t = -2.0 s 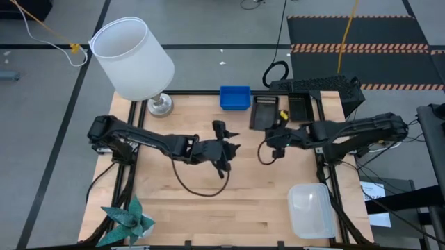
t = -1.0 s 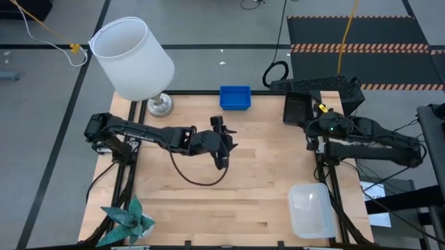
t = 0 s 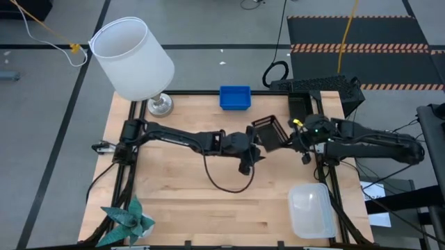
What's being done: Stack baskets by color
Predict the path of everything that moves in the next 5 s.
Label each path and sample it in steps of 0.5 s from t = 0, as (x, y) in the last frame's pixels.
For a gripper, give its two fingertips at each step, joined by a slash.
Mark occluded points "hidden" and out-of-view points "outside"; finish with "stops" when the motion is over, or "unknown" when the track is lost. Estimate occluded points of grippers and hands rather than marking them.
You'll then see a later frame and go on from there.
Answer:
black plastic basket: (270, 133) (267, 140) (264, 146) (258, 142) (252, 139) (249, 140) (251, 138) (258, 136) (269, 130) (285, 115) (297, 106)
robot's left gripper: (267, 146)/(264, 157) (258, 146)/(256, 153) (258, 154)/(257, 156) (256, 150)/(256, 151) (249, 150)/(249, 151) (247, 151)/(246, 151) (248, 150)/(247, 151) (251, 140)/(248, 147) (238, 140)/(238, 151) (232, 169)/(232, 178) (238, 171)/(238, 180)
robot's right gripper: (279, 145)/(279, 145) (276, 151)/(276, 150) (274, 155)/(273, 155) (271, 151)/(269, 145) (267, 152)/(265, 145) (261, 156)/(259, 150) (260, 153)/(260, 153) (262, 149)/(262, 149) (273, 141)/(273, 141) (288, 126)/(288, 126) (299, 114)/(299, 114)

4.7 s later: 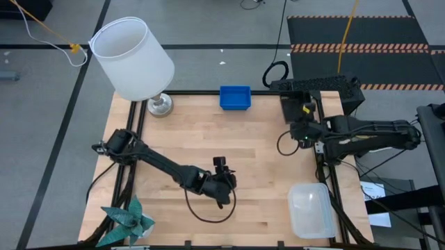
black plastic basket: (293, 109) (299, 104) stops
robot's right gripper: (294, 120)/(294, 120) (300, 114)/(300, 114) (300, 114)/(300, 114) (301, 114)/(301, 114) (301, 114)/(301, 113) (300, 113)/(300, 113) (301, 112)/(301, 112) (301, 113)/(301, 113) (301, 114)/(301, 112) (301, 116)/(302, 112) (293, 112)/(295, 108)

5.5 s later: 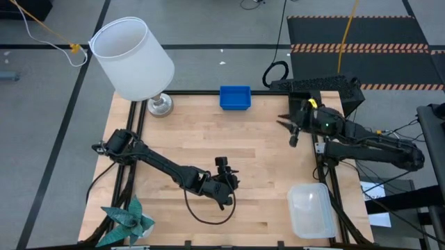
robot's left gripper: (239, 171)/(240, 180) (238, 166)/(240, 175) (227, 158)/(229, 167) (209, 152)/(211, 160) (195, 157)/(195, 158) (183, 155)/(183, 156) (184, 151)/(184, 152) stops
robot's right gripper: (277, 119)/(279, 114) (269, 145)/(269, 145) (270, 152)/(270, 152) (271, 155)/(271, 155) (271, 155)/(271, 155) (271, 155)/(271, 155) (273, 155)/(273, 155) (278, 154)/(278, 154) stops

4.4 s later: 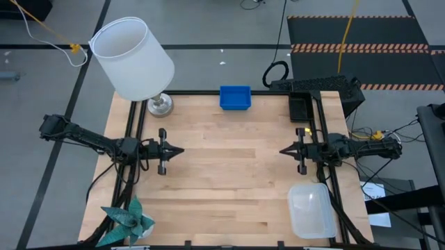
robot's left gripper: (184, 151)/(184, 151) (184, 150)/(184, 151) (180, 149)/(180, 149) (175, 144)/(175, 144) (174, 140)/(174, 140) stops

